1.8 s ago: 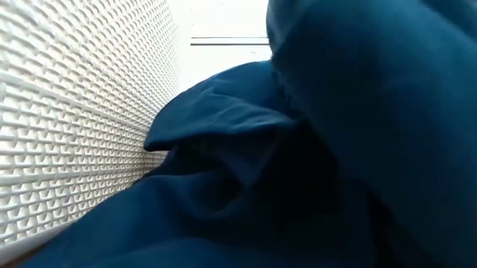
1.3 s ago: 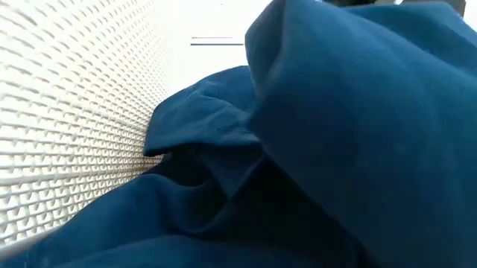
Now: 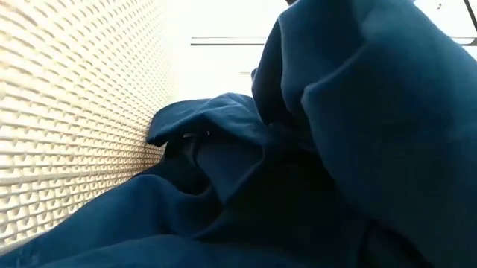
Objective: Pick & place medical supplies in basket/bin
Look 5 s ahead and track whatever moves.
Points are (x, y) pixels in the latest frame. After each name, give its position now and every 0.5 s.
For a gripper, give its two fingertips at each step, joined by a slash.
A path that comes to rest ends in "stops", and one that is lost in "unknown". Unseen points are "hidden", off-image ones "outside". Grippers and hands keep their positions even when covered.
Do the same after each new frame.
blue cloth garment: (302, 164) (295, 164) (290, 161) (287, 153) (290, 59) (312, 7) hidden hidden hidden hidden hidden
robot's right gripper: (333, 184)/(277, 166) (317, 181)/(295, 174) (313, 179)/(306, 177) (315, 152)/(308, 151) (318, 42)/(310, 44) outside outside outside outside outside outside

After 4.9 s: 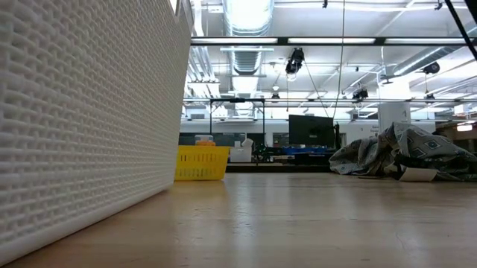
robot's right gripper: outside outside outside outside outside outside outside outside outside/(247, 5) (263, 28)/(272, 35) (292, 67)/(307, 69)

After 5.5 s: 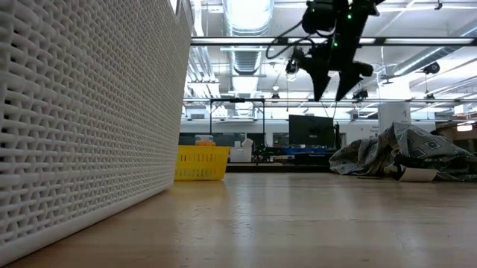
robot's right gripper: (316, 100)/(336, 100) (340, 110)/(359, 108) (356, 122)/(375, 118) (377, 120)/(396, 116) (387, 127)/(409, 123) (391, 142)/(413, 137) (392, 156)/(416, 152) (404, 171)/(427, 166) (402, 173)/(426, 168) (408, 173)/(423, 170) (414, 172)/(417, 171)

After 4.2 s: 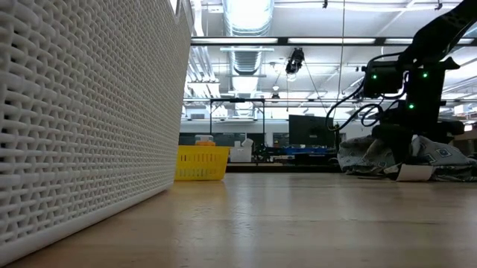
grey patterned hospital gown: (406, 159) (405, 158) (403, 157) (384, 134) (354, 97) (329, 57) (308, 18) (300, 2) hidden hidden (189, 13)
robot's right gripper: (404, 173)/(426, 169) (411, 172)/(420, 170) (414, 172)/(417, 171) (384, 152)/(386, 152) (352, 114)/(354, 114) (335, 62)/(336, 63) (308, 13)/(307, 17) outside outside outside outside

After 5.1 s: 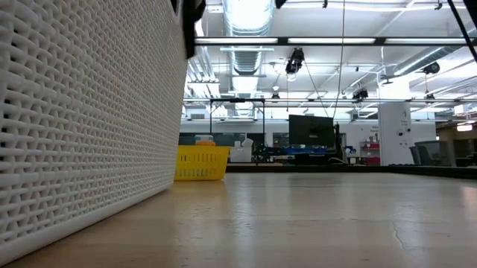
grey patterned hospital gown: (189, 13) (186, 18) (182, 22) (181, 11) (197, 7) stops
robot's right gripper: outside outside/(124, 2) outside/(124, 4) outside/(124, 7) outside outside outside outside outside outside/(195, 3) outside

